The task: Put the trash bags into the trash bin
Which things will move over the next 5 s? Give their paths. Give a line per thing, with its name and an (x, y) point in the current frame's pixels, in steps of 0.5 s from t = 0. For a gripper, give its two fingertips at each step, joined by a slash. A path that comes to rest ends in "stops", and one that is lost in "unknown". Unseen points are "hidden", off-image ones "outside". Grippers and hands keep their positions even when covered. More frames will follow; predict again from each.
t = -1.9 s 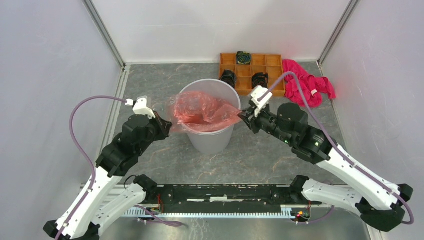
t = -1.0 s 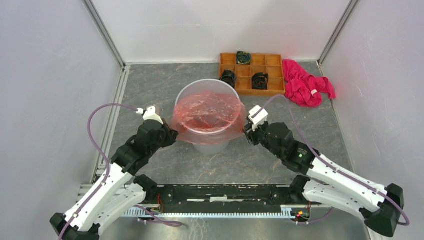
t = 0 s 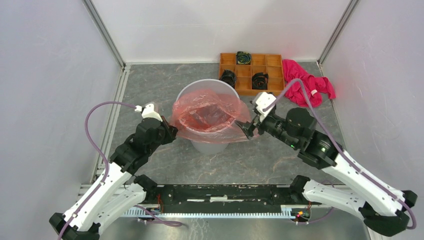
translucent red trash bag: (211, 117) (213, 117) (211, 117) (211, 115) (213, 113) (211, 111) (210, 108) (209, 108) (209, 109) (209, 112) (208, 112)
robot's left gripper: (177, 128)/(177, 128) (176, 128)/(176, 128) (155, 123)/(171, 119) (170, 106)/(189, 111) (170, 102)/(188, 108) (175, 97)/(179, 98) (180, 89)/(180, 89) (177, 81)/(177, 81) (176, 93)/(176, 93) (175, 103)/(175, 103) (174, 110)/(174, 110)
robot's right gripper: (235, 121)/(248, 102) (231, 99)/(231, 98) (231, 95)/(231, 95) (228, 91)/(228, 91) (229, 85)/(229, 85) (233, 83)/(233, 83) (235, 79)/(235, 79) (232, 81)/(232, 81) (231, 80)/(231, 80) (240, 82)/(253, 76) (244, 96)/(254, 90)

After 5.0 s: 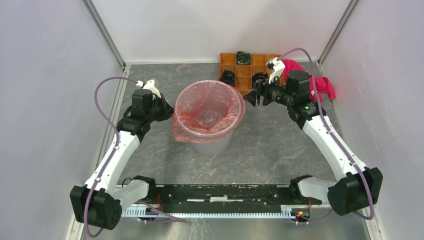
robot's left gripper: (174, 110)/(174, 110) (172, 111)/(172, 111) (173, 114)/(173, 114) (174, 114)/(174, 114) (175, 115)/(175, 115) (177, 126)/(177, 126) (177, 127)/(177, 127) (180, 133)/(180, 133) (180, 126)/(180, 126) stops
robot's right gripper: (243, 96)/(253, 91) (242, 98)/(249, 94) (243, 96)/(248, 93) (241, 97)/(246, 94) (241, 102)/(241, 102) (242, 111)/(242, 111) (242, 113)/(243, 112) (242, 118)/(248, 115) (227, 144)/(232, 132) (225, 142)/(231, 131) (227, 147)/(233, 134)

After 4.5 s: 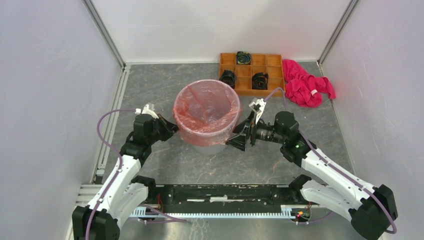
robot's left gripper: (179, 127)/(179, 127) (179, 125)/(179, 125) (179, 124)/(179, 124) (178, 124)/(178, 124) (179, 131)/(179, 131) (179, 133)/(179, 133) (177, 132)/(177, 132) (177, 132)/(177, 132) (177, 133)/(177, 133) (178, 132)/(178, 132) (173, 133)/(175, 131)
robot's right gripper: (225, 142)/(231, 131) (227, 147)/(233, 134) (228, 132)/(229, 130) (230, 139)/(230, 139) (231, 141)/(231, 141) (236, 147)/(241, 144) (249, 110)/(264, 102) (200, 105)/(204, 99) (195, 118)/(198, 115) (192, 116)/(197, 110) (213, 102)/(224, 92)

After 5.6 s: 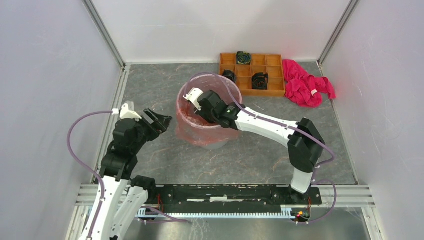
translucent red trash bag: (209, 111) (196, 105) (197, 105) (197, 105) (197, 105) (196, 104) (175, 94) (153, 83) (144, 78) stops
grey plastic trash bin: (209, 110) (197, 106) (197, 106) (197, 106) (197, 106) (197, 106) (176, 95) (155, 84) (146, 79) stops
robot's left gripper: (159, 125)/(170, 117) (150, 116)/(165, 111) (164, 115)/(178, 113) (186, 116)/(194, 122) (237, 143)/(251, 158) (234, 130)/(249, 142) (203, 112)/(220, 119) (174, 100)/(191, 104) (188, 96)/(205, 100) (201, 98)/(215, 107) (156, 82)/(174, 91)
robot's right gripper: (208, 115)/(211, 112) (195, 117)/(199, 112) (187, 95)/(199, 81) (226, 92)/(246, 75) (263, 96)/(287, 86) (277, 97)/(303, 90) (272, 101)/(297, 93) (270, 104)/(294, 96) (267, 107)/(291, 98) (273, 106)/(297, 98) (273, 104)/(298, 96)

